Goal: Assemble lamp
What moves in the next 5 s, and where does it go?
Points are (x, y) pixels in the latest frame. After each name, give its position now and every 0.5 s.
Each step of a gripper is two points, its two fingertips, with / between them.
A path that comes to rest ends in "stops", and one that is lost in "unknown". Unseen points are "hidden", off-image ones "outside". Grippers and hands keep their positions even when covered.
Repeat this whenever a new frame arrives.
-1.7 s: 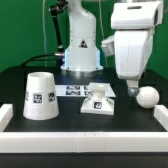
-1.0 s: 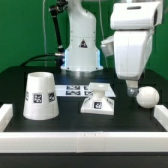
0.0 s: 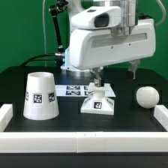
white lamp base: (98, 101) (98, 101) (98, 101) (98, 101) (98, 101) (99, 101) (100, 102) (105, 105) (121, 115) (138, 121) (143, 122)
gripper: (102, 86)/(127, 80) (92, 82)/(120, 80) (91, 81)/(120, 81) (86, 84)/(113, 84) (86, 88)/(113, 88) (90, 90)/(111, 90) (90, 90)/(111, 90) (95, 94)/(117, 93) (108, 104)/(133, 103) (139, 114)/(166, 112) (142, 115)/outside

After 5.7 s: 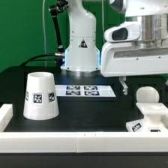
white lamp bulb: (148, 97) (148, 97) (148, 97) (148, 97) (148, 97) (148, 97) (148, 97) (148, 97) (147, 92) (145, 86) (143, 79)
gripper: (131, 95)/(163, 93) (141, 86)/outside (147, 85)/outside (140, 86)/(166, 85) (137, 87)/(163, 87) (135, 92)/(160, 92) (135, 95)/(159, 95) (134, 99)/(158, 99) (136, 100)/(156, 100) (132, 87)/(153, 86) (129, 80)/(152, 78)

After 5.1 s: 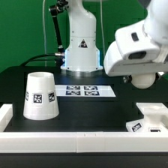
white lamp bulb: (143, 77) (139, 69) (138, 69) (139, 69) (140, 65) (143, 63) (148, 68) (154, 72) (160, 75) (156, 76) (156, 79)
gripper: (130, 81)/(153, 78) (126, 70)/(149, 67) (126, 71)/(149, 69) (128, 66)/(151, 65) (128, 64)/(151, 64) (130, 58)/(153, 59) (139, 63)/(162, 66) (143, 66)/(166, 68) (151, 69)/outside (147, 70)/outside (147, 79)/(166, 80)

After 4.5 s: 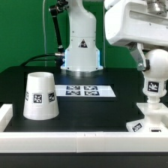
white lamp bulb: (156, 76) (156, 79) (156, 82) (156, 84) (156, 84) (156, 84) (156, 84) (156, 84) (156, 85) (156, 85) (154, 84)
gripper: (147, 70)/outside (147, 79)/(166, 80) (149, 80)/outside (146, 79)/outside (145, 66)/outside (145, 70)/outside (143, 75)/(166, 72) (142, 79)/(166, 74) (142, 79)/(166, 75) (144, 79)/(166, 76) (139, 77)/outside

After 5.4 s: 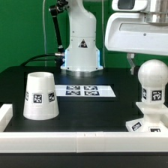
gripper: (139, 75)/outside (145, 75)/outside (151, 74)/outside (144, 75)/outside (141, 76)/outside (142, 79)/outside (145, 81)/outside (155, 82)/(163, 76) (158, 85)/(157, 77) (156, 84)/(157, 78) (147, 83)/(163, 79)

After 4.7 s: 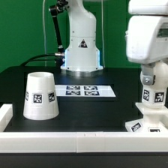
gripper: (151, 84)/(160, 79) (146, 83)/(165, 80) (143, 82)/outside (141, 81)/outside (143, 80)/outside (146, 80)/outside (146, 79)/outside (142, 81)/outside (143, 83)/outside (145, 85)/outside (149, 86)/(164, 79)

